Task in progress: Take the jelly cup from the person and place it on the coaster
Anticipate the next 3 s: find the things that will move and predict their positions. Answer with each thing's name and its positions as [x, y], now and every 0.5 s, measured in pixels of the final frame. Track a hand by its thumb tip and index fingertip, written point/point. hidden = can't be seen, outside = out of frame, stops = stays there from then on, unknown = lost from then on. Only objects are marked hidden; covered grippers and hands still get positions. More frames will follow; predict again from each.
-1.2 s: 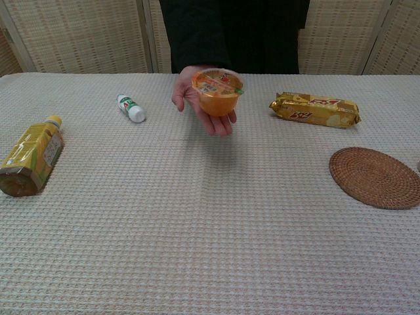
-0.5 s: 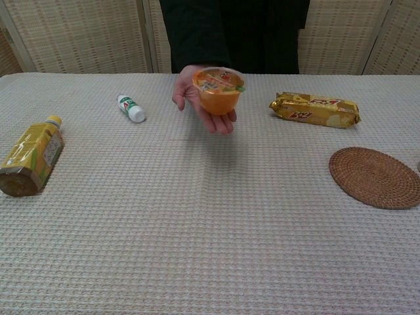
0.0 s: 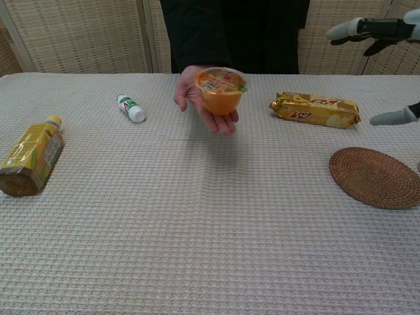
orange jelly cup: [220, 90] [220, 91] [219, 91] [221, 85] [304, 64] [302, 126] [280, 124]
human hand: [183, 110]/[215, 132] [181, 111]/[213, 132] [181, 111]/[212, 132] [180, 110]/[212, 127] [182, 108]/[213, 126] [182, 108]/[213, 125] [181, 108]/[210, 125]
five-fingered robot hand: [371, 121]/[327, 35] [247, 114]/[210, 45] [215, 115]/[184, 60] [215, 97]/[194, 69] [297, 77]/[274, 47] [297, 138]/[276, 113] [301, 136]/[274, 94]

